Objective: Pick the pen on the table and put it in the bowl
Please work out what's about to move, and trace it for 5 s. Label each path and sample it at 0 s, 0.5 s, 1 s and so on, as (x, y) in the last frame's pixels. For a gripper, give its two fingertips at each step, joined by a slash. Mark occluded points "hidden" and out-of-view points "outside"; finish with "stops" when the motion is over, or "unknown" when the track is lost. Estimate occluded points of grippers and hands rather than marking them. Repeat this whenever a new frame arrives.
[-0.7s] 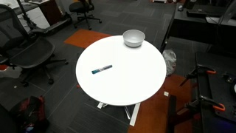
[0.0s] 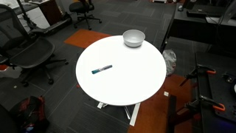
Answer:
gripper: (184, 7)/(188, 9) (172, 11)/(178, 16) (146, 20)/(152, 30) (127, 34)/(132, 45) (115, 41)/(120, 52) (108, 49)/(113, 59) (104, 52)/(109, 63) (103, 57)/(108, 67) (102, 61)/(107, 70) (102, 64)/(107, 74) (103, 69)/(106, 75)

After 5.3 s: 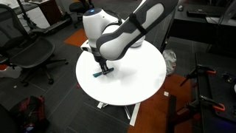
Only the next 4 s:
teal-capped marker pen: (103, 72) (100, 66) (102, 43) (113, 27) (124, 25) (130, 30) (134, 34) (132, 38) (131, 41)
gripper: (104, 72)/(105, 74) (101, 67)/(102, 69) (102, 42)/(103, 44) (114, 25)/(114, 27) (126, 25)/(125, 27) (134, 28)/(133, 30) (137, 27)/(134, 31) (139, 24)/(133, 31) (138, 24)/(133, 31)

